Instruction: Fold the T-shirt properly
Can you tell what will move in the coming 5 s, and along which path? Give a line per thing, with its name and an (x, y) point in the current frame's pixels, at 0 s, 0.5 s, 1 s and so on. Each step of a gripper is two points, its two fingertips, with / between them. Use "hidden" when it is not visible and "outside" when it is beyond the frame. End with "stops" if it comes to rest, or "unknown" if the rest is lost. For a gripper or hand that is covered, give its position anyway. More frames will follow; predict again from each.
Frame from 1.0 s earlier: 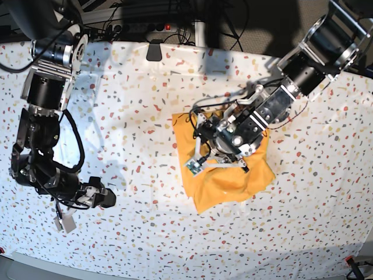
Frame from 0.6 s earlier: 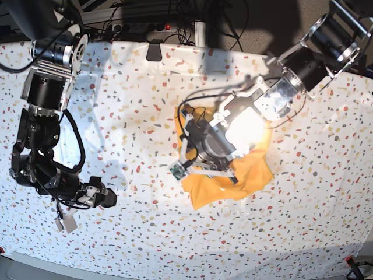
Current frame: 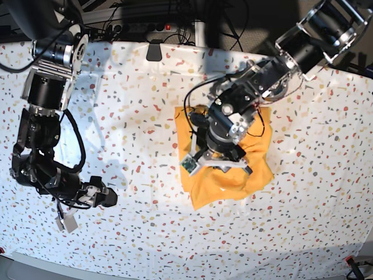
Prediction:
orange T-shirt: (224, 154) (224, 154) (228, 155) (234, 156) stops
robot's left gripper: (219, 166)/(210, 157) (223, 170)/(213, 161) (242, 169)/(233, 161) (265, 187)/(255, 180) (284, 196)/(274, 189) (283, 185)/(274, 178) (291, 188)/(281, 182) (307, 196)/(295, 194) (331, 148)/(317, 146) (351, 80)/(338, 78) (342, 6)/(331, 5)
robot's right gripper: (119, 208)/(109, 209) (119, 208)/(109, 209) (119, 208)/(109, 210) (119, 208)/(109, 210) (119, 208)/(109, 209) (119, 206)/(109, 208) (119, 210)/(109, 211) (123, 181)/(113, 183) (96, 127)/(85, 130) (88, 57)/(77, 60) (93, 10)/(85, 9)

